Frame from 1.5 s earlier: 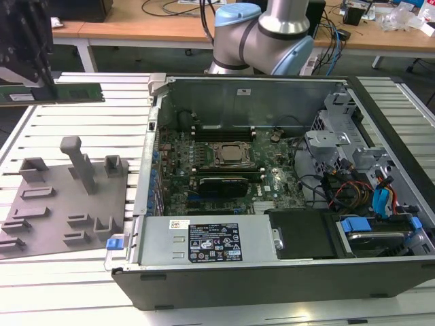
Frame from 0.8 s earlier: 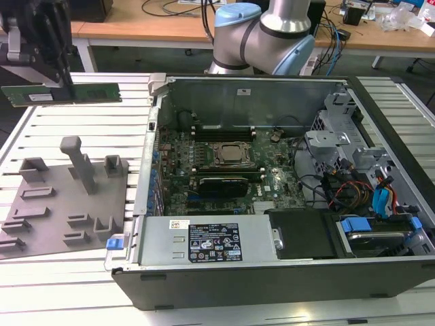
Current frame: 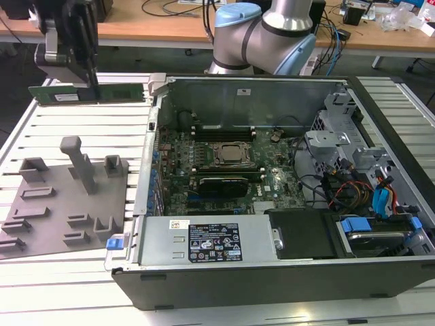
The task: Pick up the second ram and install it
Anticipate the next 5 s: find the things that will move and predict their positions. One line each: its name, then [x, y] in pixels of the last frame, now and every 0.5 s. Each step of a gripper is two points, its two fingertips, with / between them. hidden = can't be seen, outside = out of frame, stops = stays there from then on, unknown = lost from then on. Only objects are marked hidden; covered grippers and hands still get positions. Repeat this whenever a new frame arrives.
green RAM stick: [88, 94] [100, 95] [111, 96] [119, 98] [123, 102] [124, 108] [127, 111] [135, 113] [147, 113] [159, 113] [170, 113]
gripper: [85, 101]/[84, 103] [100, 101]/[99, 103] [108, 103]/[107, 105] [115, 105]/[114, 107] [117, 108]/[117, 110] [119, 114]/[119, 116] [121, 119]/[120, 121] [128, 119]/[128, 121] [142, 119]/[141, 121] [151, 118]/[151, 120] [163, 118]/[163, 120]

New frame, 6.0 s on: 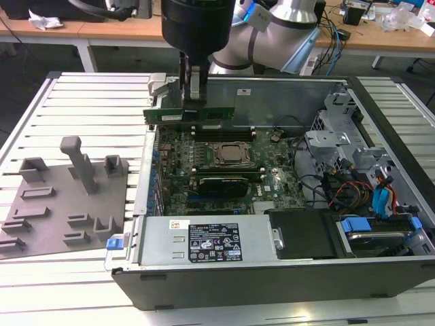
green RAM stick: [189, 115] [195, 116] [200, 116] [206, 119] [212, 120] [219, 121] [227, 123] [232, 127] [235, 132] [238, 136] [241, 140]
gripper: [182, 121]/[182, 123] [189, 121]/[189, 123] [194, 121]/[194, 123] [199, 124]/[200, 126] [205, 124]/[206, 126] [215, 125]/[215, 127] [222, 127]/[222, 129] [226, 132]/[227, 134] [229, 136]/[229, 137] [232, 141]/[232, 142] [235, 144]/[235, 145]

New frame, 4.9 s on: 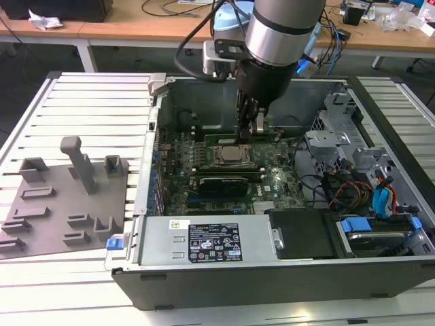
green RAM stick: [241, 140] [243, 141] [245, 142] [247, 143] [247, 143] [246, 144] [246, 145] [246, 147] stops
gripper: [234, 143]/[234, 145] [237, 146]/[237, 148] [240, 147]/[240, 149] [240, 146]/[240, 148] [240, 146]/[240, 148] [240, 146]/[240, 148] [239, 149]/[239, 150] [239, 150]/[239, 152] stops

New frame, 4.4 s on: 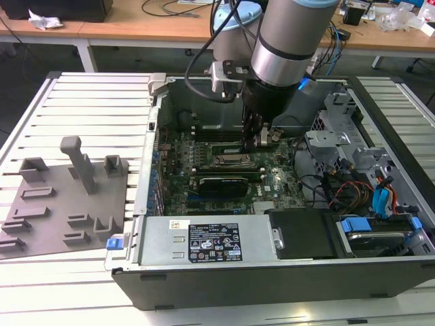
green RAM stick: [245, 149] [245, 150] [245, 152] [245, 154] [244, 155] [241, 156] [238, 159] [236, 161] [234, 162] [233, 163] [231, 164]
gripper: [238, 152]/[239, 154] [238, 153]/[239, 155] [238, 155]/[238, 157] [238, 156]/[238, 158] [237, 158]/[238, 159] [235, 157]/[235, 159] [230, 163]/[231, 164] [229, 167]/[229, 168] [228, 166]/[228, 167] stops

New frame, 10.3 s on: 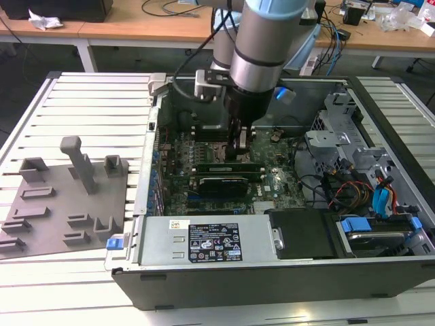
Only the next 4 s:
gripper: [225, 156]/[225, 160] [225, 149]/[225, 149] [230, 149]/[230, 149] [230, 149]/[230, 149] [230, 149]/[230, 149] [240, 156]/[240, 156] [249, 164]/[249, 164] [250, 165]/[250, 166] [250, 169]/[250, 169]

